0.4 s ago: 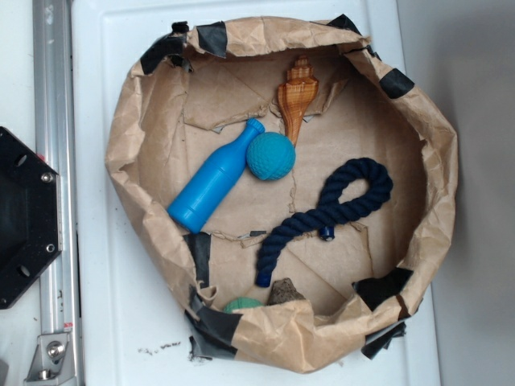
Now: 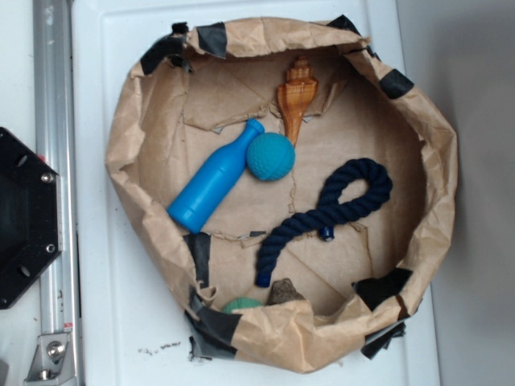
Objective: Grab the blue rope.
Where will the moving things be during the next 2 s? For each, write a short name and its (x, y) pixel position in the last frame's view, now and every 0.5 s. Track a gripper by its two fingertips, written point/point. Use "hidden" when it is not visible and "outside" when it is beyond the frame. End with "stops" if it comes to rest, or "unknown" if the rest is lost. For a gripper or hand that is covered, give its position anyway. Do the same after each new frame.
dark blue rope: (330, 211) (330, 211) (330, 211) (312, 219) (283, 233)
black robot gripper: outside (221, 132)/(210, 222) (319, 152)/(316, 225) (336, 177)/(335, 228) (299, 207)/(298, 230)

